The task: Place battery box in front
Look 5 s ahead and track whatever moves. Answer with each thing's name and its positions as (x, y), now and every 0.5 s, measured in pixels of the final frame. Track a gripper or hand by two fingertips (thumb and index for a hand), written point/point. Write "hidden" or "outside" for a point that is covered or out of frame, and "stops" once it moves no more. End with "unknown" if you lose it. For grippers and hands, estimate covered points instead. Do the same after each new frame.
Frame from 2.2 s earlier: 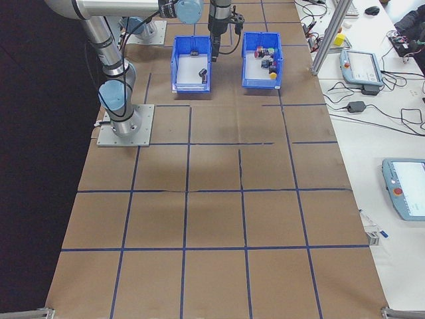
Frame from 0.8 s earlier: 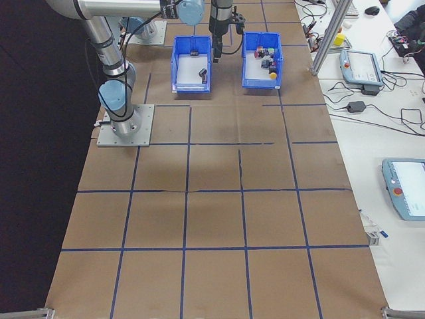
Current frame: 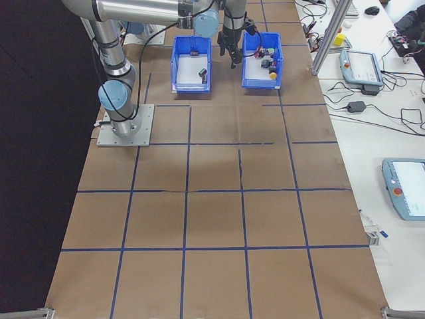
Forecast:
blue bin with black battery parts: (192, 64) (192, 64) (192, 64) (192, 64) (192, 64) (192, 64) (192, 64) (196, 60) (203, 53) (215, 48) (235, 46)
blue bin with colored push buttons: (262, 60) (262, 60) (262, 60) (262, 60) (262, 60) (262, 60) (263, 58) (267, 66) (274, 81) (275, 95) (263, 103)
left gripper: outside outside outside outside (168, 45)/(186, 44) (169, 52)/(184, 51) (171, 53)/(181, 52) (176, 50)/(182, 50) (183, 44)/(188, 43) (194, 39)/(198, 39) (215, 37)/(219, 37)
right gripper: (233, 68)/(222, 55) (251, 58)/(233, 50) (254, 52)/(236, 47) (255, 47)/(237, 44) (254, 46)/(237, 45) (250, 50)/(236, 49) (248, 47)/(241, 47) (251, 54)/(247, 54) (256, 68)/(252, 68) (256, 80)/(252, 80) (243, 89)/(239, 88)

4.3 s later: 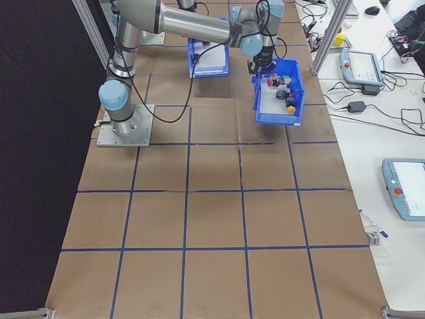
blue bin with black battery parts: (209, 49) (229, 47) (249, 45) (256, 51) (263, 57) (264, 59) stops
blue bin with colored push buttons: (279, 92) (267, 101) (256, 109) (254, 111) (252, 112) (243, 111) (232, 109) (224, 102) (216, 89) (208, 77) (206, 74)
left gripper: (187, 39)/(191, 39) (208, 37)/(212, 37) (229, 35)/(233, 35) (236, 42)/(240, 42) (244, 49)/(248, 49) (238, 33)/(246, 35) (228, 13)/(242, 17) outside outside outside outside
right gripper: (260, 78)/(256, 77) (247, 86)/(243, 86) (235, 94)/(231, 94) (233, 96)/(229, 96) (230, 99)/(226, 99) (223, 97)/(219, 97) (214, 95)/(210, 95) (206, 87)/(202, 87) (199, 76)/(195, 76) (192, 65)/(188, 65) (192, 61)/(185, 62)

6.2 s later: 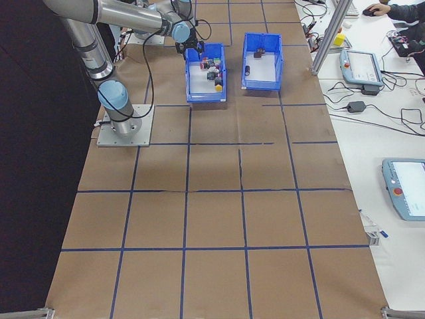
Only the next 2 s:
right gripper: (200, 58)/(184, 59) (214, 51)/(196, 52) (224, 53)/(207, 50) (231, 61)/(218, 53) (235, 66)/(225, 54)
human hand: (373, 15)/(367, 11) (374, 7)/(366, 4) (371, 3)/(363, 2) (366, 3)/(358, 2) (363, 2)/(355, 2)

